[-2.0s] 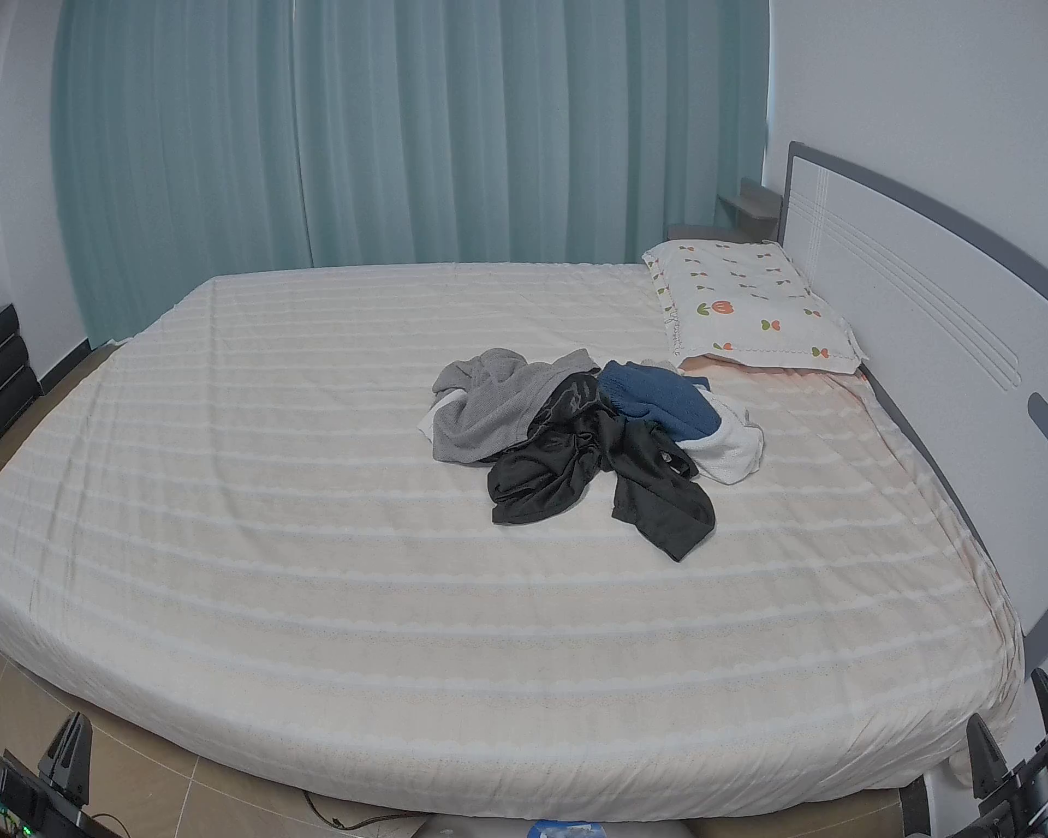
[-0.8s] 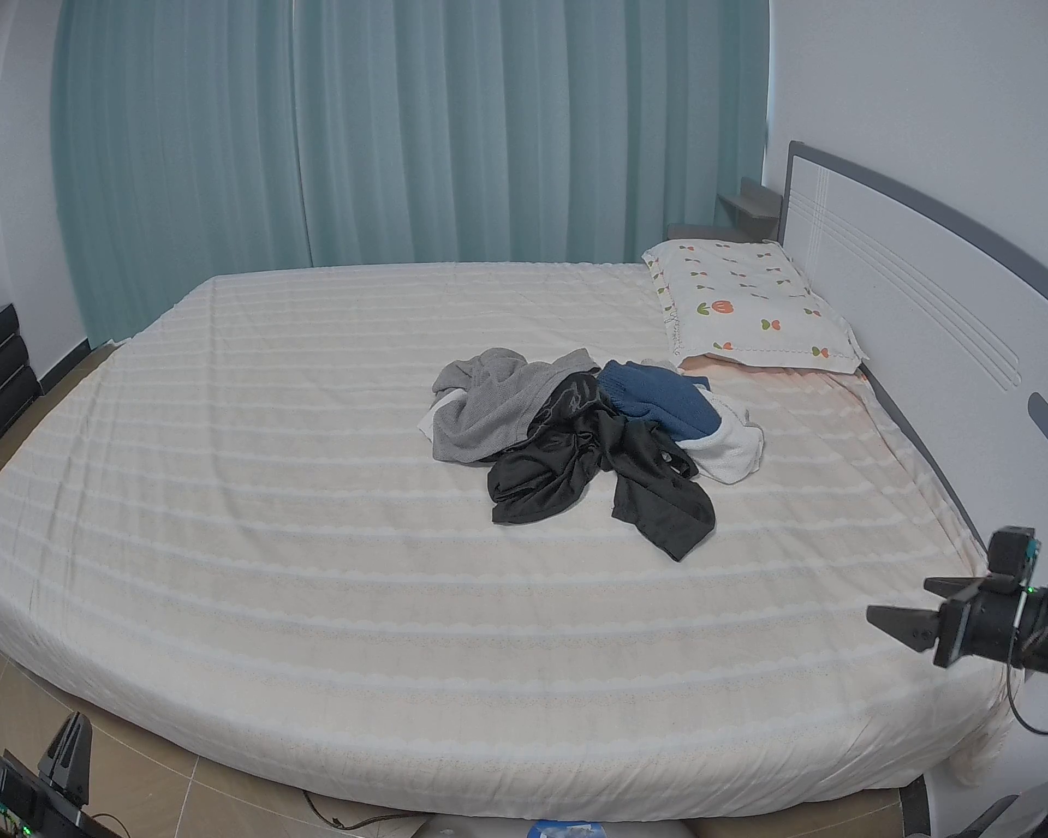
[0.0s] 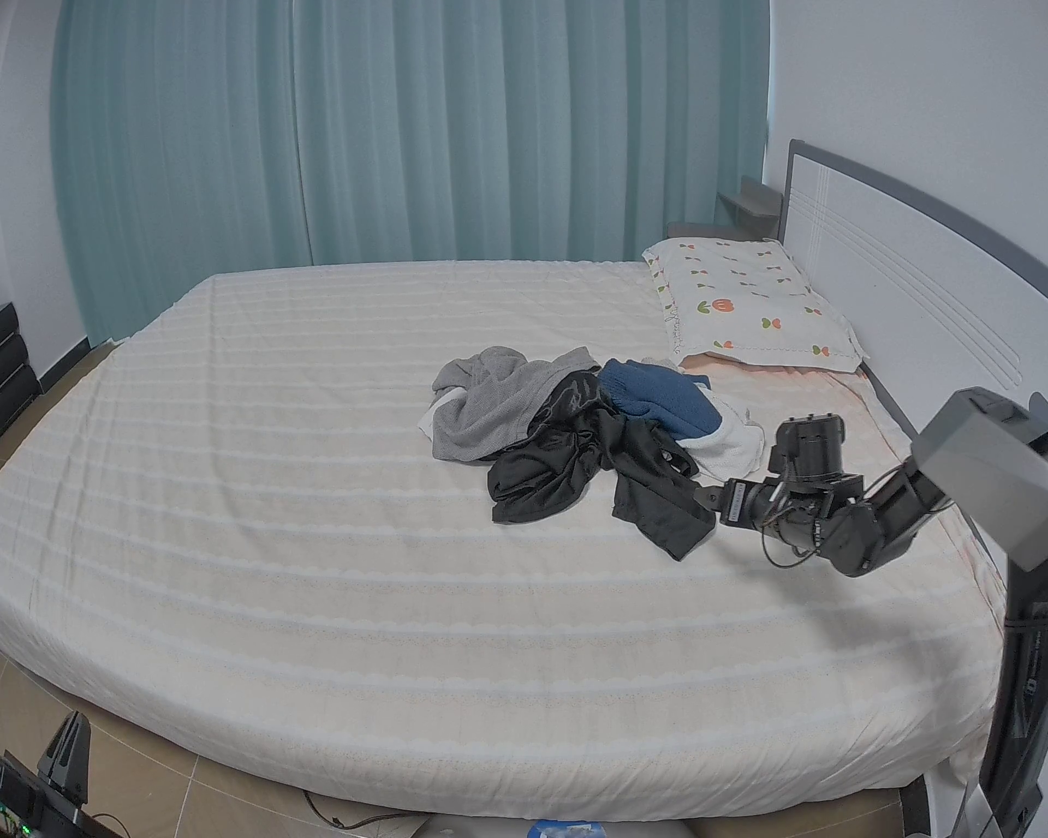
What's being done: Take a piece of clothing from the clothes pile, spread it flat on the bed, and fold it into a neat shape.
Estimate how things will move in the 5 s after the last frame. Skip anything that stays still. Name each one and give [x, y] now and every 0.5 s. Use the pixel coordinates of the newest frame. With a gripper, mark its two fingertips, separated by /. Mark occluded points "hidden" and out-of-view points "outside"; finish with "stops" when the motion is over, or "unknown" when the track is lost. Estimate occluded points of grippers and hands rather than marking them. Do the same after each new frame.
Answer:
black T-shirt: [599, 468] [599, 468] [598, 468] [596, 464] [600, 464] [633, 467] [686, 465] [720, 482] [730, 489] stops
robot's left gripper: [82, 716]/[86, 718] [81, 716]/[85, 718] [78, 714]/[82, 716] [78, 714]/[81, 716] [85, 718]/[90, 720] [26, 636]/[29, 638] [165, 565]/[169, 567] [348, 588]/[353, 590] [463, 585]/[468, 587] [515, 568]/[519, 570] [496, 542]/[566, 571]
robot's right gripper: [694, 485]/[756, 497] [654, 505]/[714, 515] [668, 511]/[672, 512] [674, 477]/[678, 479] [696, 463]/[699, 467] [738, 397]/[741, 402] [781, 335]/[783, 342] [825, 342]/[826, 348] [838, 355]/[840, 362] [843, 354]/[845, 360] [845, 348]/[847, 354]

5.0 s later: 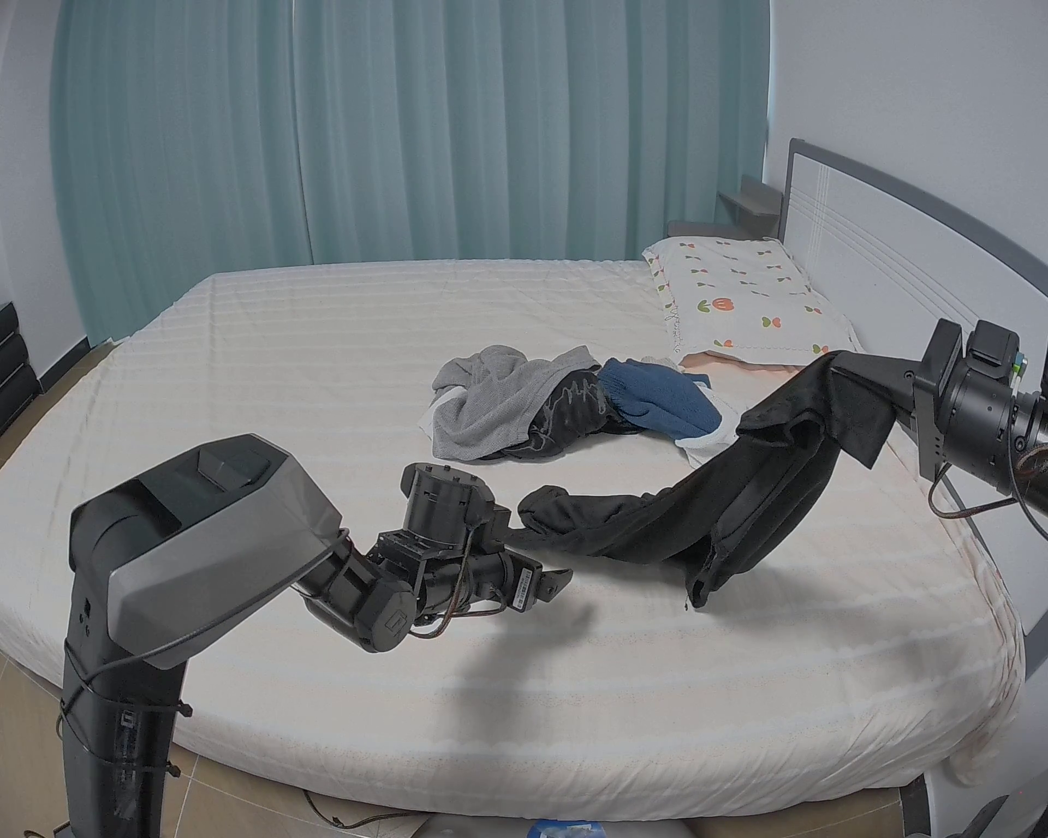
black T-shirt: [735, 488] [733, 485] [730, 481] [719, 484] [696, 496] [629, 487] [614, 540] [610, 547] [607, 555] [620, 551] [633, 542]
robot's left gripper: [496, 542]/[566, 571] [497, 532]/[563, 554] [533, 530]/[546, 533] [498, 541]/[503, 542] [440, 436]/[446, 434] [373, 380]/[378, 376] [407, 476]/[413, 473] [428, 500]/[433, 496] [429, 503]/[434, 500] [413, 487]/[418, 484] [399, 480]/[404, 477]
robot's right gripper: [845, 348]/[847, 354] [850, 326]/[852, 332] [850, 318]/[851, 324] [843, 345]/[845, 351] [811, 312]/[814, 317] [786, 293]/[789, 298] [717, 435]/[720, 439] [711, 453]/[714, 457] [711, 462]/[714, 466] [722, 448]/[725, 451] [728, 440]/[731, 444]

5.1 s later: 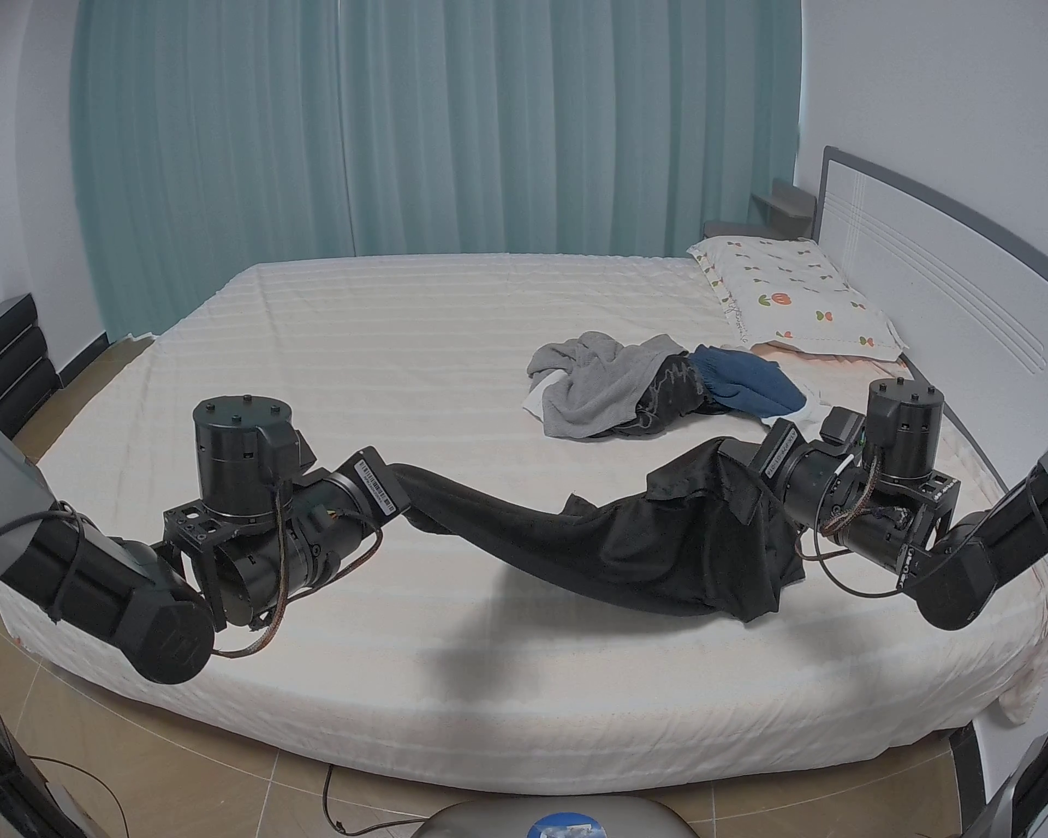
black T-shirt: [635, 540] [630, 530] [626, 523] [626, 526] [628, 527] [626, 519] [596, 496] [601, 431] [589, 448] [582, 508] [586, 579]
robot's left gripper: [394, 478]/[399, 474] [379, 463]/[383, 460] [369, 454]/[374, 450] [361, 451]/[366, 448] [367, 454]/[372, 451] [369, 459]/[374, 456] [326, 394]/[331, 389] [283, 270]/[288, 264] [320, 320]/[324, 316] [360, 366]/[364, 363] [396, 431]/[400, 428]
robot's right gripper: [731, 438]/[734, 442] [740, 415]/[743, 418] [748, 399]/[751, 403] [753, 396]/[755, 400] [753, 400]/[756, 404] [759, 387]/[761, 391] [850, 276]/[851, 281] [874, 109]/[876, 115] [800, 186]/[802, 190] [763, 282]/[766, 286] [732, 387]/[735, 389]

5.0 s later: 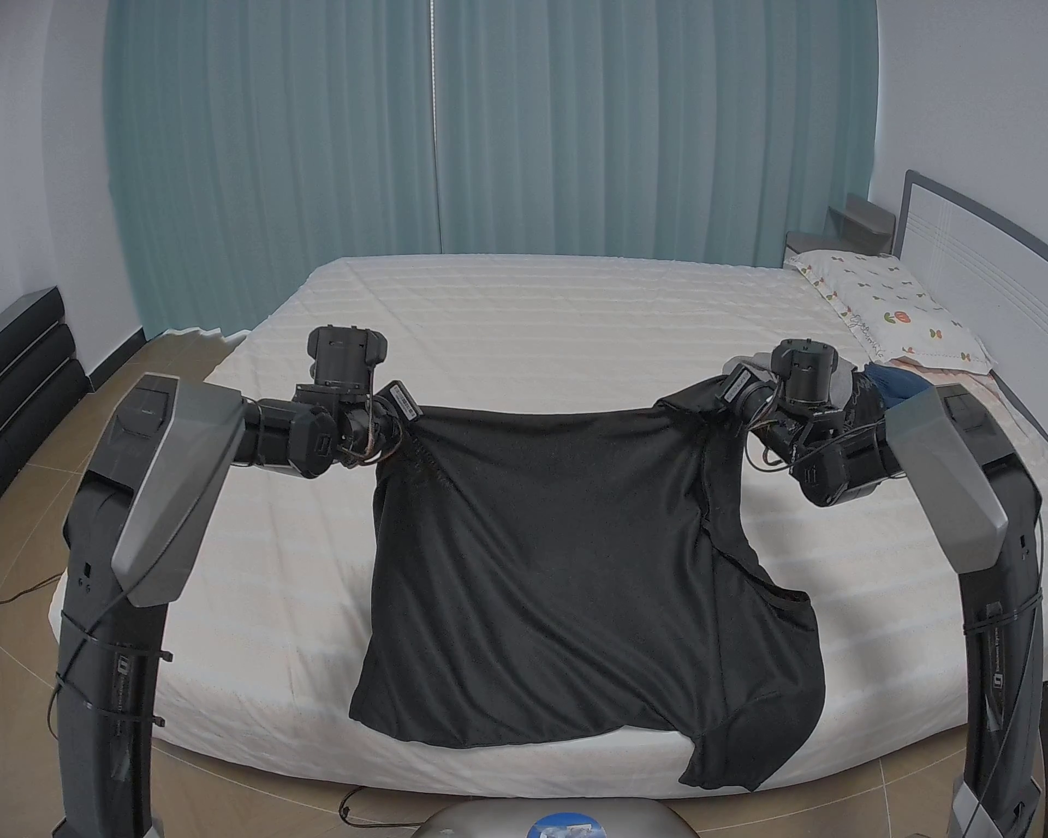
black T-shirt: [586, 579] [585, 600] [584, 605] [579, 604] [573, 604] [565, 610] [559, 631] [560, 649] [559, 647] [559, 644] [552, 625]
robot's left gripper: [396, 431]/[400, 428] [392, 484]/[432, 455] [361, 506]/[413, 467] [336, 489]/[383, 436] [355, 522]/[387, 448] [356, 534]/[387, 460] [351, 537]/[383, 466] [329, 521]/[363, 461] [337, 523]/[373, 470] [348, 473]/[350, 470] [317, 431]/[319, 428]
robot's right gripper: [732, 387]/[735, 389] [716, 433]/[741, 453] [745, 445]/[785, 484] [746, 456]/[776, 507] [740, 464]/[761, 522] [740, 473]/[759, 530] [737, 477]/[756, 533] [731, 481]/[752, 538] [728, 485]/[749, 541] [729, 494]/[750, 550] [732, 497]/[752, 551]

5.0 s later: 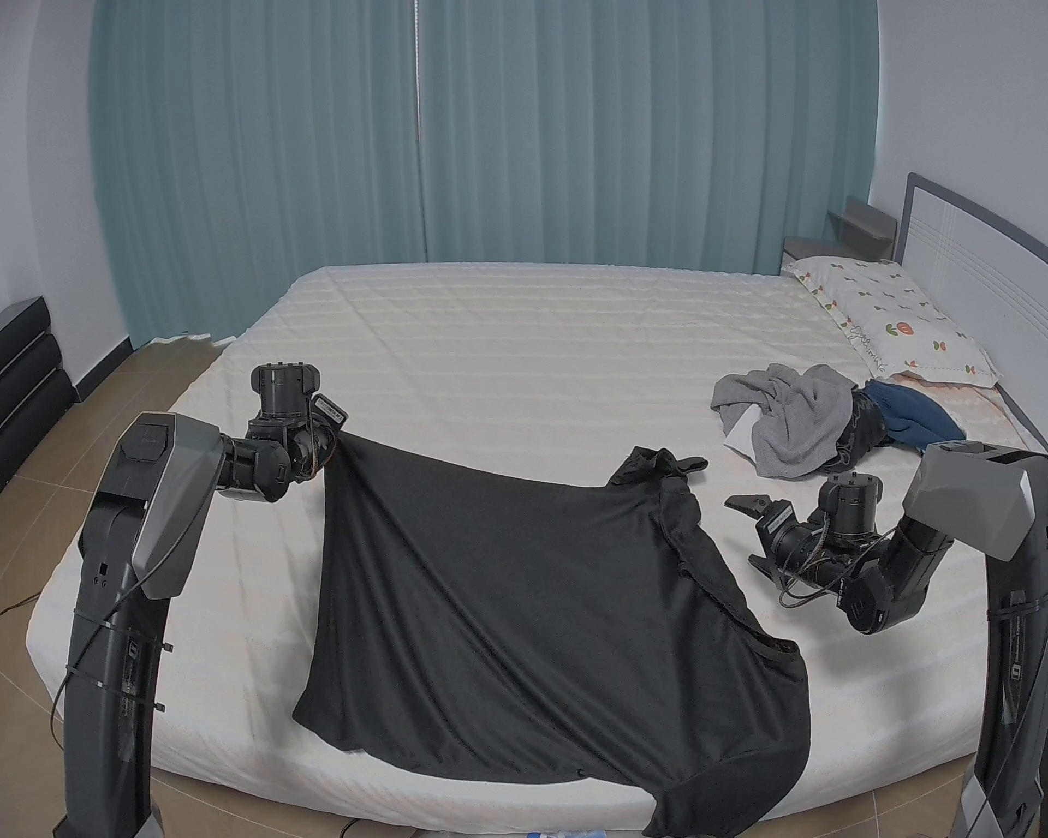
black T-shirt: [552, 625] [549, 625] [549, 627] [549, 627] [549, 627] [551, 626] [555, 625] [555, 625] [555, 613] [555, 588] [555, 585]
robot's left gripper: [320, 430]/[321, 427] [309, 466]/[334, 432] [285, 496]/[313, 443] [293, 558]/[317, 497] [298, 558]/[318, 491] [297, 559]/[317, 492] [297, 560]/[317, 493] [297, 563]/[317, 496] [295, 577]/[318, 508] [304, 651]/[348, 593] [300, 665]/[346, 610]
robot's right gripper: [732, 496]/[752, 551] [732, 497]/[753, 552] [718, 482]/[742, 538] [651, 499]/[684, 553] [620, 505]/[660, 553] [681, 466]/[724, 504] [727, 452]/[766, 490] [733, 472]/[771, 508] [750, 498]/[784, 538] [768, 501]/[791, 552] [769, 506]/[791, 556]

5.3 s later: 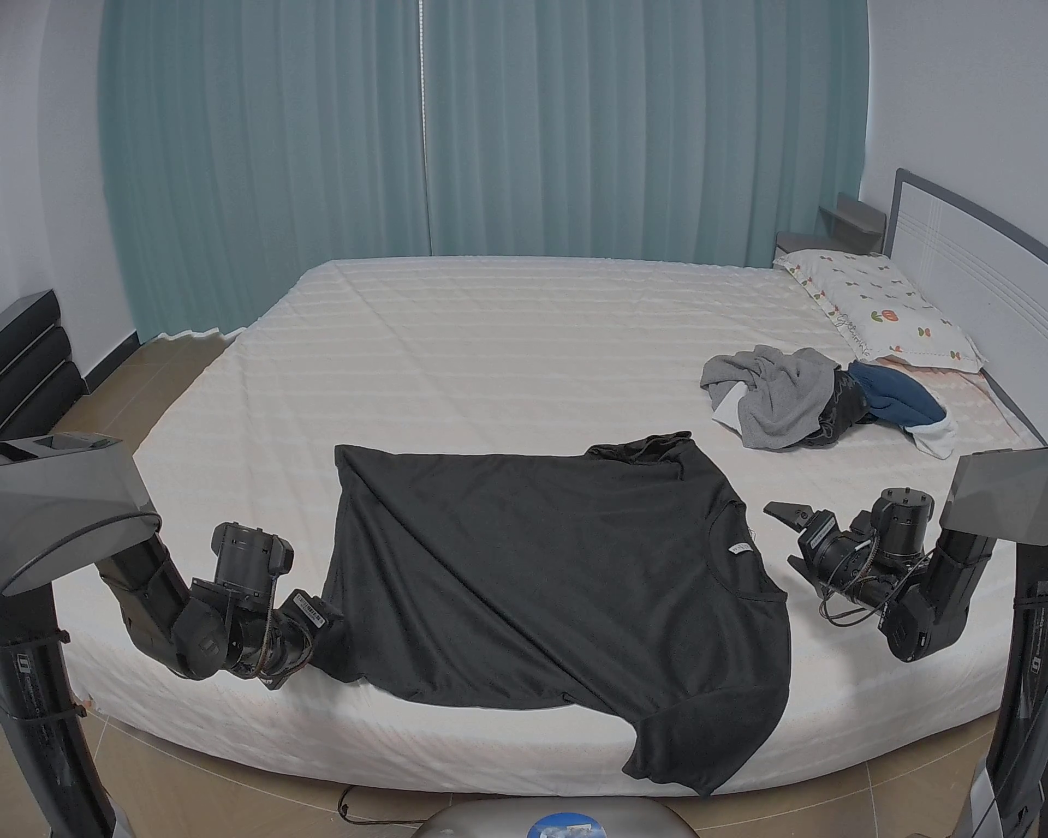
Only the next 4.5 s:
robot's left gripper: [305, 659]/[336, 625] [306, 661]/[308, 658] [266, 683]/[270, 681] [254, 699]/[258, 697] [247, 695]/[250, 694] [248, 697]/[252, 696] [263, 702]/[266, 700] [238, 707]/[298, 676] [247, 665]/[296, 619] [241, 646]/[279, 588]
robot's right gripper: [771, 502]/[792, 552] [771, 505]/[793, 555] [773, 528]/[802, 574] [770, 607]/[809, 644] [758, 626]/[792, 655] [805, 643]/[807, 645] [808, 643]/[810, 644] [784, 615]/[824, 647] [793, 550]/[813, 609] [795, 538]/[806, 602]

